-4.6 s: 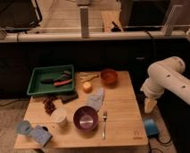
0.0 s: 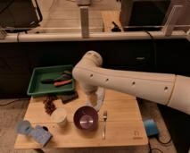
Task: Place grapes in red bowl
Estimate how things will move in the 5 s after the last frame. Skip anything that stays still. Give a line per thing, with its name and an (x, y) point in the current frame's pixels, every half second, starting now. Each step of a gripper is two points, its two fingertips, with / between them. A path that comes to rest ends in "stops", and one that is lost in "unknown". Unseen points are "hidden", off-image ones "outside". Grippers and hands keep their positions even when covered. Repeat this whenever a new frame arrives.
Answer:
robot's right gripper: (92, 104)/(82, 85) (86, 100)/(76, 81) (82, 97)/(73, 79) (79, 96)/(70, 78) (76, 96)/(67, 78) (74, 95)/(66, 78) (72, 94)/(65, 77) (70, 94)/(64, 77) (69, 94)/(62, 77) (60, 97)/(45, 85) (56, 102)/(35, 100)

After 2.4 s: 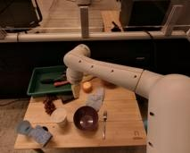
robot's right gripper: (74, 95)/(66, 78) (72, 94)/(65, 77) (71, 94)/(64, 77) (70, 94)/(64, 77) (62, 95)/(49, 82) (57, 101)/(36, 97) (55, 102)/(40, 101) (51, 102)/(45, 102) (50, 100)/(47, 99) (57, 102)/(42, 101) (59, 100)/(38, 101)

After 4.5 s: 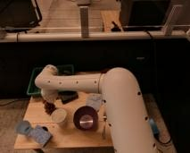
bunch of red grapes: (50, 105) (50, 105) (50, 106) (50, 106) (51, 106) (51, 106) (50, 106) (52, 104) (56, 102) (57, 101) (59, 101)
robot's right gripper: (57, 102)/(42, 101) (59, 100)/(38, 101) (57, 99)/(37, 100) (56, 101)/(36, 103) (52, 104)/(40, 106) (47, 105)/(45, 105) (48, 104)/(47, 104) (51, 102)/(48, 103) (56, 100)/(49, 101) (59, 99)/(50, 100) (61, 97)/(52, 97)

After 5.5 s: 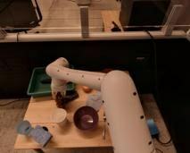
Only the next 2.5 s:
black oblong object: (70, 97) (72, 96) (75, 96) stops
robot's right gripper: (65, 96)/(51, 96) (68, 95)/(52, 95) (62, 96)/(57, 96) (58, 96)/(57, 96) (58, 93)/(56, 93) (57, 92)/(56, 92)

